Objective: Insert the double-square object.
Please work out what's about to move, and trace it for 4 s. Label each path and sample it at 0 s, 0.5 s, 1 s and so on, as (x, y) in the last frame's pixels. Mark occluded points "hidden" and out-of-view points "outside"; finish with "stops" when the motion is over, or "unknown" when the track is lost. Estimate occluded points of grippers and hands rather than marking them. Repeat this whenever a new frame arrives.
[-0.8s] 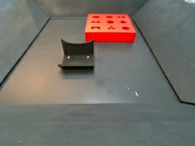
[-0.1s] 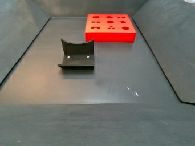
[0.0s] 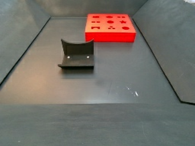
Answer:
blue-gray double-square peg: hidden hidden (92, 1) (95, 4) (94, 7) (96, 7) (96, 9) (97, 12) (98, 15)

